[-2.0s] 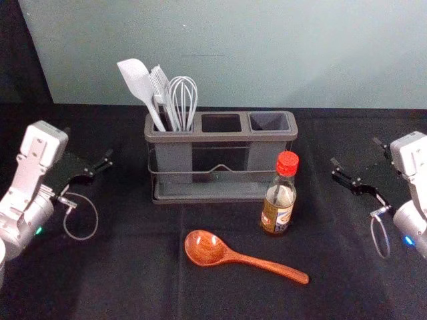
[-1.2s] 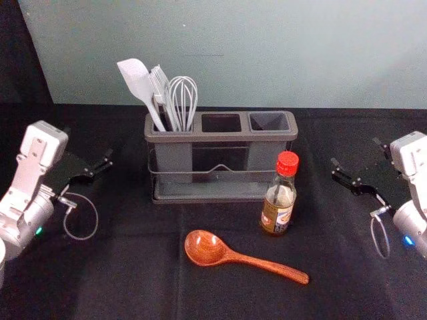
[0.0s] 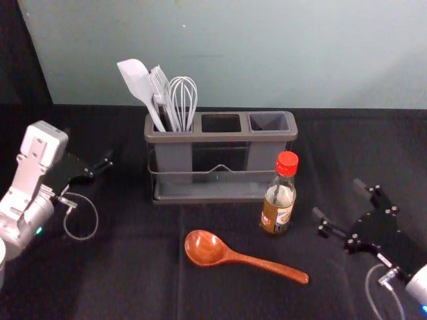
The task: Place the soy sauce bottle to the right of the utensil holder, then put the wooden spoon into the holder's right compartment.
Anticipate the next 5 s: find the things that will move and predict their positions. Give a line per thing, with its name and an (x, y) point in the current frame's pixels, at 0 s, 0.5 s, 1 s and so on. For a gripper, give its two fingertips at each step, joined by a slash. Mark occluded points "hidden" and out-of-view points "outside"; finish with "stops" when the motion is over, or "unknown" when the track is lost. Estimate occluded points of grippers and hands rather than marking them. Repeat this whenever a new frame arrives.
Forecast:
soy sauce bottle with red cap: (280, 197) (280, 197) (280, 197) (279, 197) (287, 194) (312, 187) (330, 176) (323, 164) (317, 158) (312, 157) (312, 157)
robot's right gripper: (315, 213)/(353, 185) (276, 201)/(313, 174) (261, 177)/(298, 152) (266, 165)/(290, 150) (273, 164)/(287, 154) (305, 158)/(320, 148) (331, 144)/(344, 136) (317, 132)/(331, 124) (310, 126)/(323, 119) (306, 126)/(319, 119) (309, 122)/(338, 108)

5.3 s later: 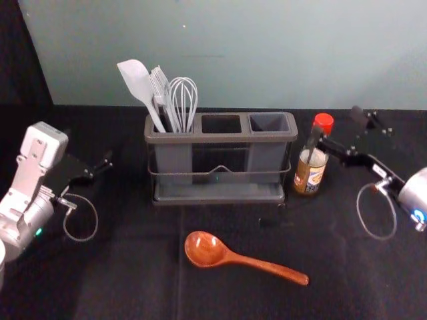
robot's right gripper: (315, 130)/(352, 111) (301, 197)/(333, 171) (276, 245)/(296, 206) (248, 259)/(263, 217) (221, 265)/(234, 223) (208, 271)/(220, 230) (202, 267)/(215, 228) (196, 266)/(209, 227) (192, 267)/(205, 228) (195, 273)/(207, 233) (194, 275)/(206, 234)

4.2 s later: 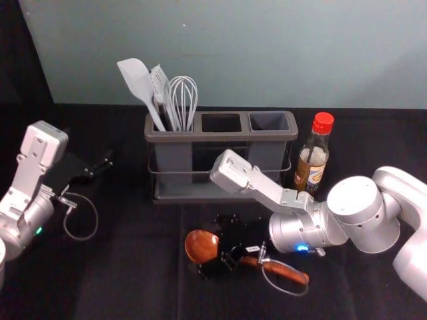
wooden spoon: (240, 257) (240, 258) (240, 259) (239, 261) (250, 233) (263, 182) (276, 131) (279, 90) (278, 61) (268, 51) (262, 61)
robot's right gripper: (192, 270)/(205, 231) (196, 273)/(207, 233) (194, 274)/(205, 235) (194, 272)/(204, 237) (203, 239)/(215, 205) (216, 183)/(234, 151) (237, 112)/(264, 87) (245, 65)/(279, 44) (247, 30)/(283, 14) (237, 13)/outside (232, 25)/(268, 11)

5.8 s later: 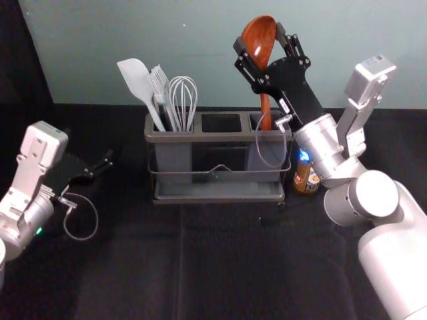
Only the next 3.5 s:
wooden spoon: (263, 81) (268, 103) (262, 125) stops
robot's right gripper: (237, 43)/(272, 29) (243, 64)/(277, 51) (243, 66)/(285, 51) (260, 75)/(304, 59) (284, 143)/(327, 124) (322, 188)/(362, 174) (344, 166)/(385, 154) (336, 148)/(377, 132)

